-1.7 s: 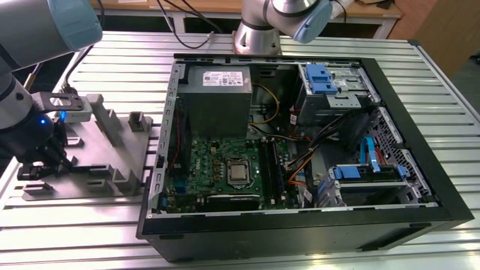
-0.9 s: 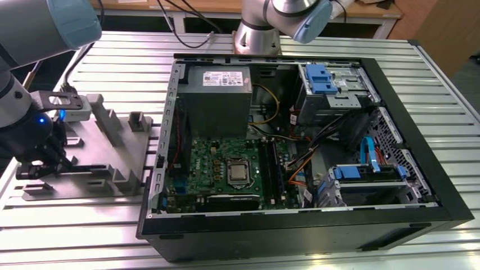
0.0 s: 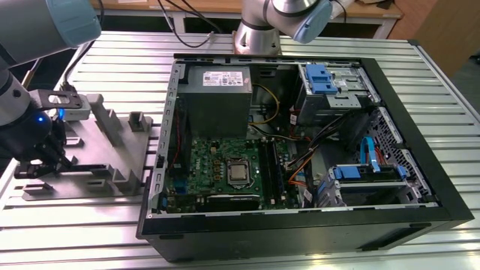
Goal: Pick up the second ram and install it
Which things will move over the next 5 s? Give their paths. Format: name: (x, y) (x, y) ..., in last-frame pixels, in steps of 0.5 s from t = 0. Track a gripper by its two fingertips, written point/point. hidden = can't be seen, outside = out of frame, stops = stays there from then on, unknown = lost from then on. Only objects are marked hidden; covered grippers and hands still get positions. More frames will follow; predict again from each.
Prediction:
black RAM stick: (70, 170) (70, 170) (69, 170) (68, 169) (64, 165) (60, 160) (55, 155) (50, 149) (44, 142) (39, 135) (34, 130)
gripper: (69, 170)/(68, 171) (69, 170)/(68, 171) (69, 170)/(68, 171) (67, 169)/(67, 170) (64, 165)/(63, 166) (59, 161)/(59, 162) (54, 156)/(53, 157) (48, 150)/(47, 151) (40, 144)/(40, 144) (34, 137)/(33, 138) (27, 131)/(27, 132)

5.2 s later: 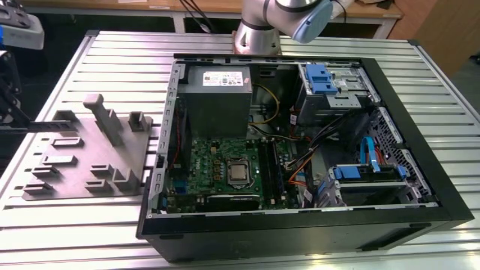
black RAM stick: (31, 127) (28, 122) (23, 117) (17, 109) (11, 102) (6, 96) (5, 95) (9, 95) (17, 95) (29, 95) (42, 96)
gripper: (25, 129)/(25, 130) (20, 124)/(19, 125) (15, 119)/(14, 120) (7, 112)/(7, 113) outside outside outside outside (7, 98)/(6, 99) (18, 98)/(17, 99) (31, 98)/(31, 99)

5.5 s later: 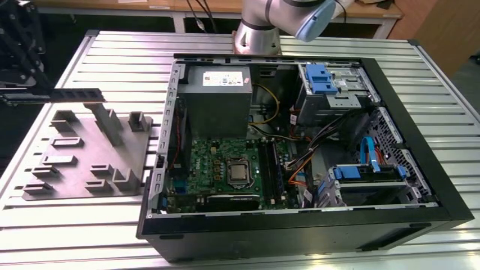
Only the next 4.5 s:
black RAM stick: (55, 96) (69, 96) (84, 96) (98, 97) (114, 97) (130, 97) (147, 98) (164, 99) (180, 99) (195, 100)
gripper: (45, 98)/(44, 99) (61, 98)/(61, 99) (78, 98)/(78, 99) (95, 99)/(95, 100) (112, 99)/(112, 100) (129, 100)/(129, 101) (145, 100)/(145, 101) (162, 101)/(161, 102) (177, 101)/(177, 102) (193, 102)/(193, 102)

